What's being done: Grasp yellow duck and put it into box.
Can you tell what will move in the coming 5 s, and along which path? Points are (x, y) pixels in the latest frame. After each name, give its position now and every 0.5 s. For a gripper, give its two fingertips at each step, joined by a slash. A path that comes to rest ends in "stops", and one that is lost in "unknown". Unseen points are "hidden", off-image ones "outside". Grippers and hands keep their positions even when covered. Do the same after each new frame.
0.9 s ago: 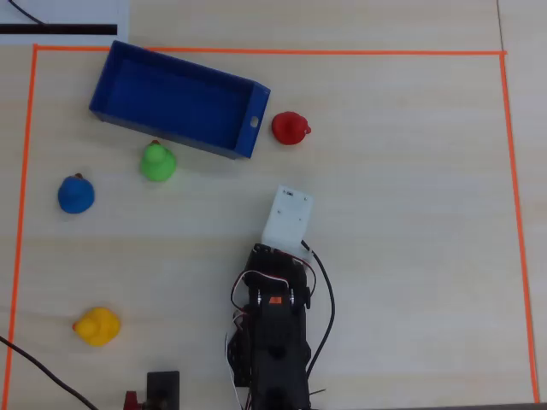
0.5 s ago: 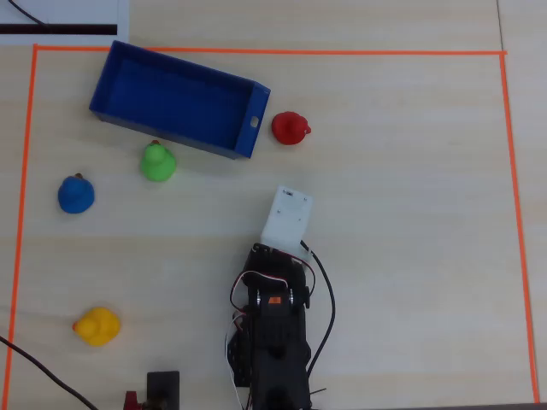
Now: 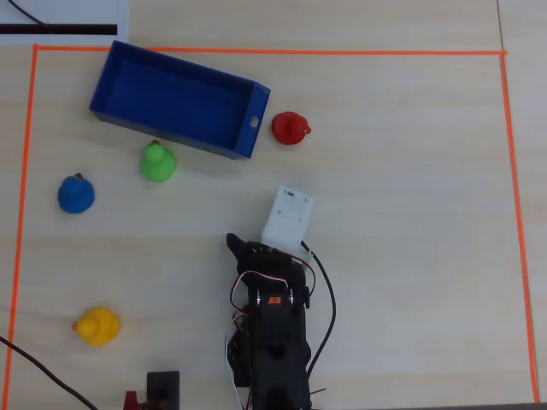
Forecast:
black robot gripper: (275, 255)/(229, 234) (275, 255)/(221, 232) (229, 274)/(179, 259) (183, 294)/(137, 286) (150, 305)/(104, 299) (131, 313)/(83, 306) (118, 323)/(72, 322) (109, 326)/(67, 329) (109, 328)/(85, 331) (112, 327)/(88, 328) (136, 246)/(111, 242)

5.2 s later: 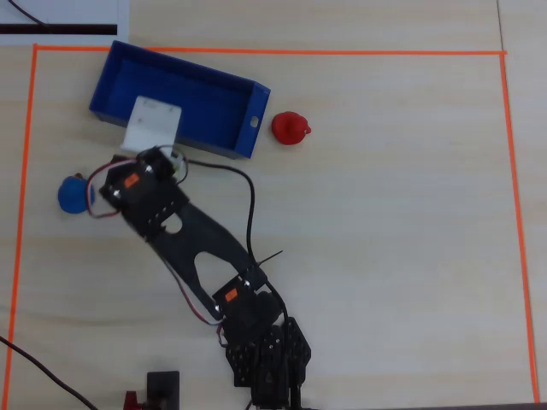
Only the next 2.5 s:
black robot gripper: (151, 192)/(127, 186) (186, 129)/(163, 119) (196, 117)/(166, 98) (212, 158)/(175, 138) (244, 228)/(220, 225) (270, 250)/(262, 248)

